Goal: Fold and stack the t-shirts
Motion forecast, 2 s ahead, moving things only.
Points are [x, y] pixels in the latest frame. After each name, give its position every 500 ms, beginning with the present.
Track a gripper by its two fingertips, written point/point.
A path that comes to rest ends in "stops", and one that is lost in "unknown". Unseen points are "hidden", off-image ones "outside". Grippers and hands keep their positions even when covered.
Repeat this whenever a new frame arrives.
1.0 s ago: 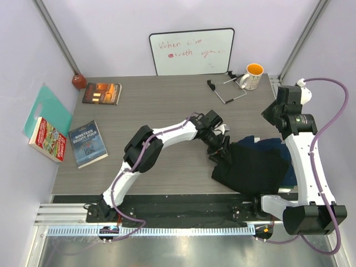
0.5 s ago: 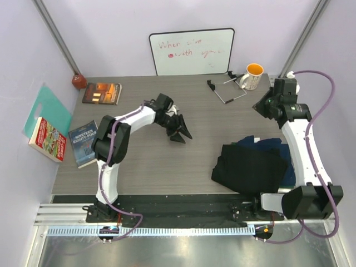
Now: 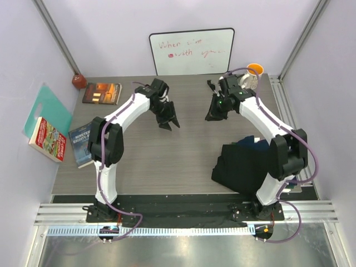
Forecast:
robot's left gripper: [172, 129]/[179, 126] [153, 123]/[159, 119] [154, 120]/[160, 116] [155, 119]/[161, 115] [156, 115]/[162, 110]
robot's right gripper: [207, 119]/[209, 119] [207, 111]/[208, 112] stops

